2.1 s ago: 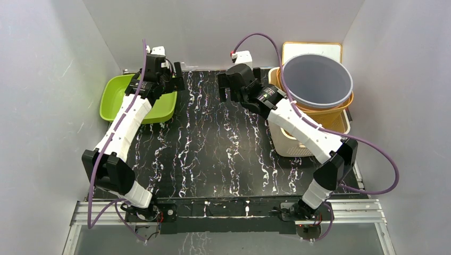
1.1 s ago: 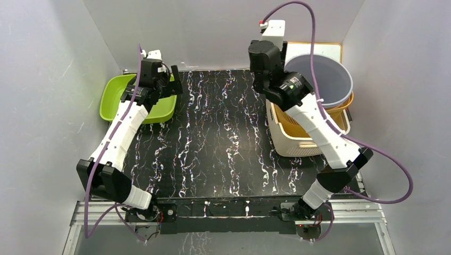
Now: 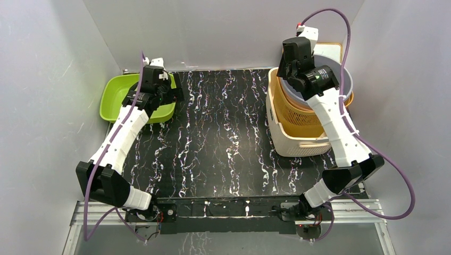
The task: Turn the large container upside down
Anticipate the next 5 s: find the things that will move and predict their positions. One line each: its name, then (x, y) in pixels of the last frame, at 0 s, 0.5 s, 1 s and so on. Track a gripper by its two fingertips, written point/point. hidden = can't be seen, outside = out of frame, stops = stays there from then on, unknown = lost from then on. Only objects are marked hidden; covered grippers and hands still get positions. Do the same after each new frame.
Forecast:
large gray bucket: (312, 88) (314, 87) (318, 84) (331, 73) (347, 52) (339, 29) (295, 22) (220, 52) (187, 89) (174, 123) (172, 143)
robot's left gripper: (161, 99)/(182, 95) (161, 101)/(182, 97) (160, 101)/(182, 98) (160, 102)/(182, 99) (160, 103)/(182, 100) (159, 103)/(181, 100) (147, 94)/(170, 87) (119, 81)/(143, 67) (113, 81)/(137, 66) (111, 74)/(136, 60) (109, 72)/(135, 58)
robot's right gripper: (285, 69)/(294, 70) (279, 73)/(283, 74) (285, 70)/(287, 70) (298, 52)/(301, 52) (342, 24)/(345, 25) outside/(389, 2) outside (215, 28)/(217, 28) (187, 61)/(188, 61) (177, 92)/(178, 92) (176, 109)/(177, 110)

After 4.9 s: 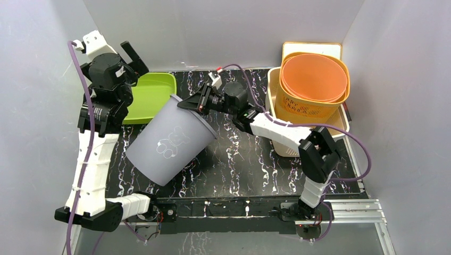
large gray bucket: (171, 141) (175, 148) (184, 131) (190, 115) (202, 114) (209, 114) (209, 114) (209, 114) (209, 109) (209, 93) (203, 73)
robot's left gripper: (109, 72)/(135, 58) (106, 69)/(133, 55) (109, 67)/(136, 54) (117, 67)/(143, 56) (124, 72)/(149, 61) (137, 83)/(161, 74) (147, 88)/(169, 81) (152, 92)/(174, 85) (136, 95)/(160, 86) (132, 102)/(156, 92) (131, 104)/(154, 95)
robot's right gripper: (178, 105)/(178, 106) (185, 110)/(185, 112) (206, 98)/(206, 99) (214, 104)/(215, 107) (218, 90)/(223, 94) (218, 66)/(231, 67) (210, 106)/(227, 97) (217, 147)/(239, 139) (202, 132)/(223, 131) (201, 112)/(220, 117) (197, 83)/(215, 88)

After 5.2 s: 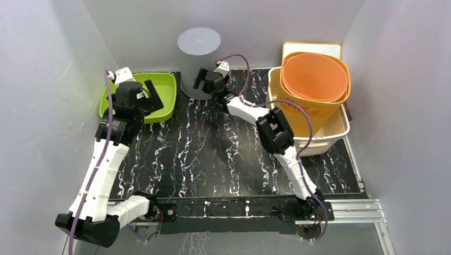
green plastic tub: (138, 99) (136, 99) (136, 99) (136, 99) (136, 99) (135, 100) (134, 105) (150, 107) (193, 97) (211, 104) (222, 108)
robot's left gripper: (132, 108)/(155, 98) (135, 111)/(158, 102) (140, 109)/(163, 102) (151, 106)/(172, 107) (162, 101)/(178, 103) (161, 114)/(173, 114) (171, 118)/(173, 118) (178, 104)/(180, 104) (203, 96)/(204, 96) (211, 91)/(210, 90) (203, 113)/(202, 112)
robot's right gripper: (196, 80)/(213, 84) (193, 85)/(210, 87) (207, 60)/(228, 62) (233, 44)/(257, 46) (260, 46)/(283, 51) (262, 47)/(283, 52) (262, 48)/(284, 54) (268, 46)/(290, 54) (272, 44)/(294, 53) (278, 38)/(301, 47) (277, 42)/(299, 51)

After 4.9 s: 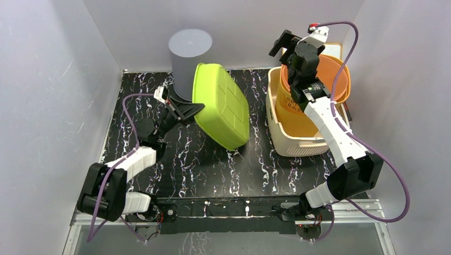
green plastic tub: (221, 106) (223, 114) (223, 119) (223, 120) (224, 120) (225, 120) (217, 122) (199, 124) (172, 129) stops
robot's left gripper: (206, 106)/(205, 106) (200, 117)/(201, 114) (188, 145)/(194, 139) (185, 105)/(197, 100) (189, 120)/(204, 114) (191, 122)/(207, 114) (178, 128)/(196, 120) (141, 130)/(157, 119) (117, 129)/(134, 117) (153, 118)/(171, 107) (157, 151)/(174, 139)
robot's right gripper: (277, 41)/(300, 50) (274, 44)/(296, 53) (271, 49)/(292, 57) (267, 53)/(288, 59) (266, 54)/(288, 60) (267, 54)/(289, 60) (268, 54)/(290, 60) (268, 54)/(290, 60) (266, 57)/(288, 63) (263, 54)/(284, 60) (261, 53)/(283, 58)

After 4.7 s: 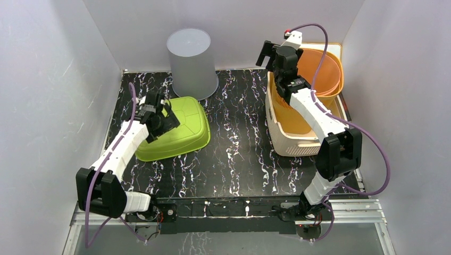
green plastic tub: (171, 129) (170, 127) (170, 122) (171, 116) (170, 117) (167, 118) (165, 118) (165, 115) (164, 113) (159, 115) (152, 117)
robot's left gripper: (156, 138)/(175, 126) (156, 153)/(174, 140) (148, 147)/(166, 135) (133, 126)/(153, 119) (121, 133)/(141, 123) (121, 143)/(142, 132) (122, 147)/(142, 137) (116, 128)/(135, 119) (113, 103)/(131, 94) (128, 116)/(146, 105) (125, 122)/(145, 111)
robot's right gripper: (261, 54)/(283, 59) (261, 54)/(283, 57) (239, 48)/(263, 44) (208, 78)/(227, 72) (204, 95)/(221, 91) (205, 104)/(222, 101) (203, 123)/(220, 117) (202, 123)/(219, 116) (204, 105)/(222, 100) (200, 105)/(217, 102) (182, 130)/(198, 124)

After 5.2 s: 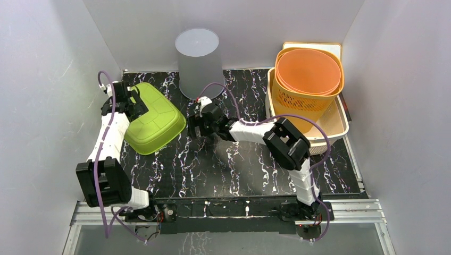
large gray bucket: (199, 64) (199, 64) (199, 64) (199, 64) (199, 64) (199, 64) (199, 64) (199, 64) (199, 64) (194, 64) (182, 64)
green plastic tub: (150, 118) (147, 112) (144, 106) (147, 100) (149, 97) (149, 96) (148, 96) (144, 99) (140, 103) stops
robot's left gripper: (122, 124)/(140, 112) (126, 127)/(139, 112) (126, 105)/(141, 94) (131, 95)/(148, 87) (139, 92)/(156, 82) (161, 94)/(179, 86) (159, 98)/(177, 93) (149, 107)/(168, 104) (141, 92)/(162, 90) (145, 78)/(167, 72) (148, 80)/(169, 73)
robot's right gripper: (188, 133)/(204, 127) (211, 107)/(229, 103) (225, 97)/(243, 95) (225, 98)/(243, 96) (221, 94)/(239, 92) (220, 88)/(237, 86) (224, 92)/(241, 91) (226, 93)/(243, 92) (222, 75)/(240, 76) (221, 74)/(238, 75) (198, 74)/(213, 71)

